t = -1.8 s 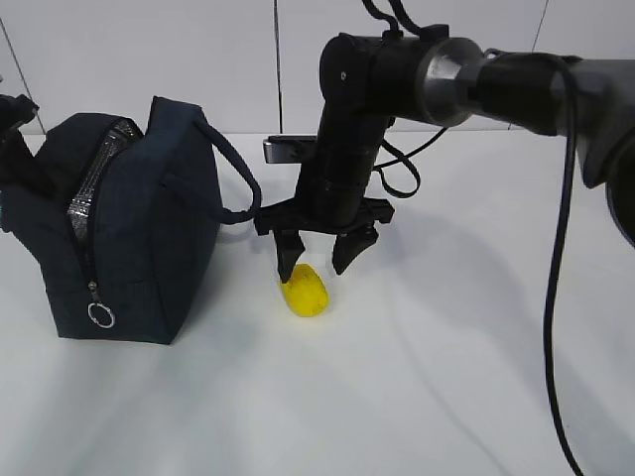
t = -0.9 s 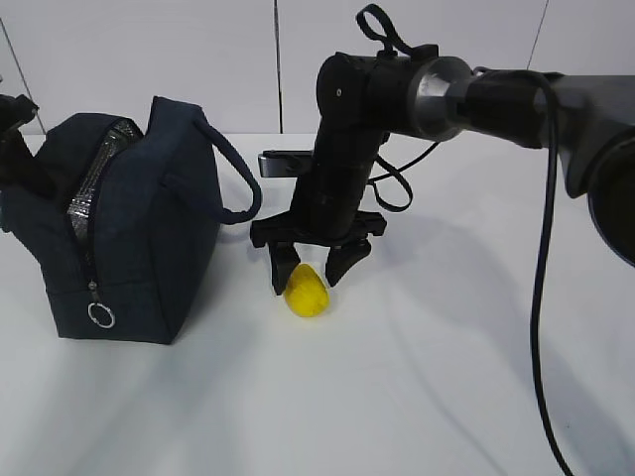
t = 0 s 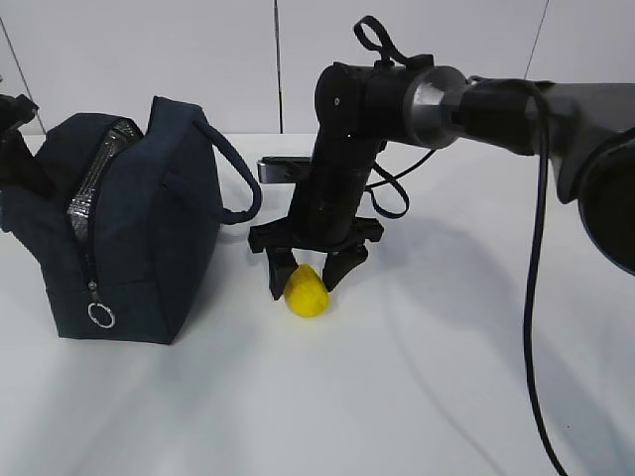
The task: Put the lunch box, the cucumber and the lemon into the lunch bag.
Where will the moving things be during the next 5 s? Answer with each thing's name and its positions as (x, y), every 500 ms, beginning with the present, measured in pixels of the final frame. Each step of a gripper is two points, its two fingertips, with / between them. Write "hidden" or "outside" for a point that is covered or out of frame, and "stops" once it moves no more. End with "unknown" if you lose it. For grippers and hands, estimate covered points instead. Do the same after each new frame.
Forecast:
yellow lemon: (306, 291) (307, 291) (311, 292) (296, 238) (281, 184) (285, 113) (246, 71) (170, 84) (148, 115) (165, 150) (137, 200)
navy lunch bag: (123, 220) (123, 220) (123, 220) (128, 218) (134, 216) (138, 214) stops
robot's left gripper: (50, 196)/(50, 196) (50, 196)/(50, 196) (51, 195)/(51, 195) (73, 173)/(73, 173) (100, 157)/(100, 157) (97, 153)/(97, 153) (99, 144)/(99, 144) (120, 144)/(120, 144) (120, 144)/(120, 144) (93, 141)/(93, 141) (93, 142)/(93, 142)
robot's right gripper: (278, 290)/(323, 284) (279, 290)/(322, 284) (294, 291)/(322, 286) (287, 265)/(314, 261) (270, 177)/(301, 177) (269, 115)/(302, 117) (221, 54)/(258, 66) (158, 86)/(188, 105) (140, 100)/(163, 123) (160, 145)/(186, 161) (150, 139)/(187, 163)

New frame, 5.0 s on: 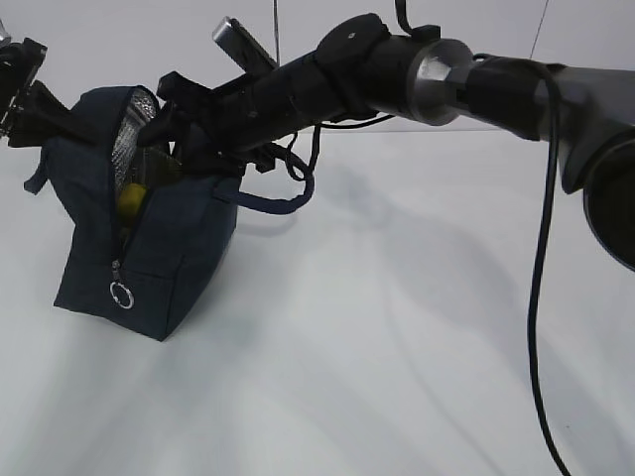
navy lunch bag: (143, 214) (140, 213) (140, 213) (142, 213) (145, 213) (147, 214) (162, 214) (204, 198) (261, 188) (285, 200) (286, 202)
robot's left gripper: (93, 142)/(93, 142) (93, 142)/(93, 142) (89, 149)/(89, 149) (105, 152)/(105, 152) (114, 154)/(114, 154) (116, 151)/(116, 151) (149, 155)/(149, 155) (191, 144)/(191, 144) (235, 132)/(235, 132) (266, 150)/(266, 150) (252, 163)/(264, 138)
robot's right gripper: (149, 138)/(186, 162) (129, 142)/(167, 160) (200, 92)/(246, 101) (198, 121)/(244, 131) (193, 160)/(237, 170) (194, 162)/(227, 171) (224, 183)/(224, 183) (266, 147)/(266, 147) (310, 120)/(310, 120) (334, 144)/(335, 144) (312, 143)/(343, 135)

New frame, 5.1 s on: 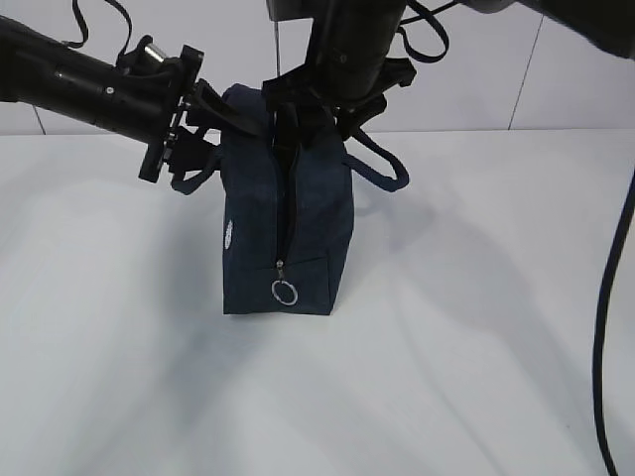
robot's left gripper: (244, 162)/(257, 135) (215, 121)/(226, 92) (109, 96)/(127, 86) (8, 28)/(31, 20) outside outside outside stops
robot's right gripper: (308, 141)/(341, 134) (308, 62)/(345, 58) (293, 11)/(338, 19) (284, 48)/(330, 57) (322, 103)/(359, 85) (372, 262)/(401, 242) (318, 340)/(344, 323) (326, 298)/(352, 290) (317, 312)/(341, 302) (292, 293)/(316, 283) (288, 294)/(313, 285)

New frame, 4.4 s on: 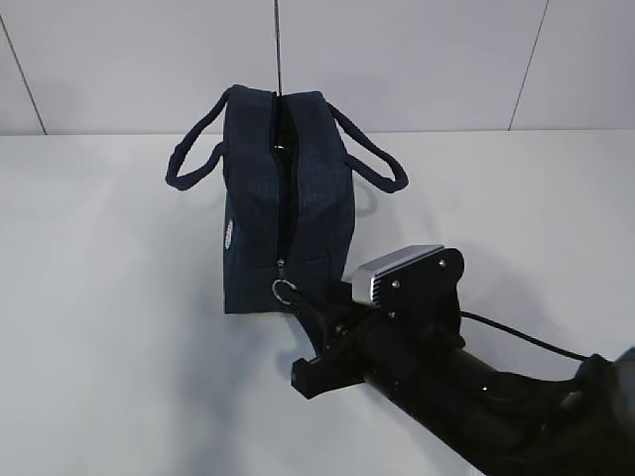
robot's right gripper: (300, 303)/(324, 293) (283, 291)/(308, 282) (283, 298)/(307, 290) (276, 301)/(300, 293) (283, 293)/(307, 287) (282, 308)/(306, 301) (277, 296)/(300, 289) (270, 300)/(294, 292) (273, 300)/(292, 294) (286, 295)/(290, 293) (288, 293)/(288, 293)

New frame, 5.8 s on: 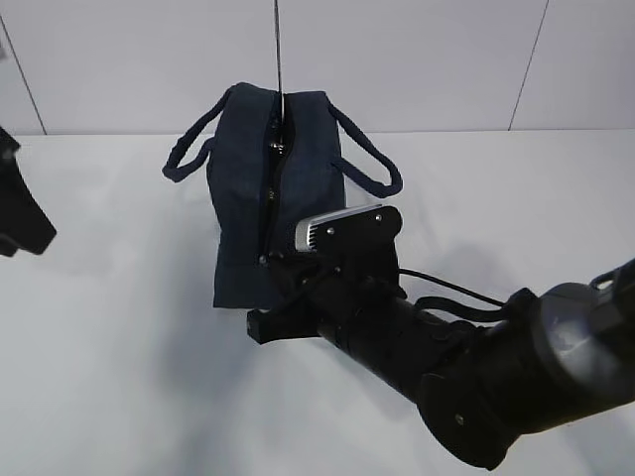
navy lunch bag: (276, 198) (279, 198) (283, 197) (283, 197) (280, 197) (276, 198) (275, 198) (272, 205) (269, 213) (270, 217) (270, 222)
robot's left gripper: (19, 242)/(41, 240) (98, 257)/(127, 263) (151, 268)/(179, 281) (193, 269)/(221, 284) (199, 246)/(228, 260) (222, 236)/(251, 251) (236, 255)/(240, 257) (236, 263)/(237, 264) (229, 283)/(231, 284) (249, 295)/(250, 296) (234, 309)/(236, 309)
robot's right gripper: (277, 268)/(277, 268) (273, 248)/(273, 248) (273, 231)/(273, 231) (280, 204)/(280, 204) (274, 184)/(274, 184) (272, 171)/(272, 171) (279, 160)/(279, 160) (288, 135)/(288, 135) (304, 119)/(304, 119) (301, 98)/(301, 98) (291, 84)/(291, 84)

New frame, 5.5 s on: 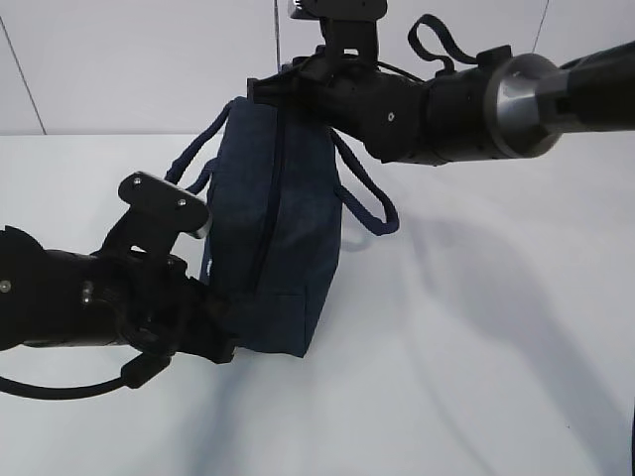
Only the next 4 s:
navy lunch bag: (271, 227) (272, 229) (272, 237) (271, 237) (269, 238) (257, 247) (243, 264) (229, 280) (224, 287)
robot's left gripper: (231, 312)/(233, 313) (231, 313)/(232, 314) (220, 261)/(261, 268) (206, 153)/(248, 148) (239, 162)/(276, 156) (246, 197)/(247, 197) (235, 221)/(236, 222) (217, 240)/(218, 240) (213, 238)/(215, 240)
robot's right gripper: (295, 78)/(295, 78) (299, 87)/(299, 87) (297, 99)/(297, 99) (297, 102)/(297, 102) (297, 102)/(297, 102) (296, 103)/(296, 103) (310, 114)/(310, 114) (306, 131)/(306, 131) (313, 149)/(313, 149)

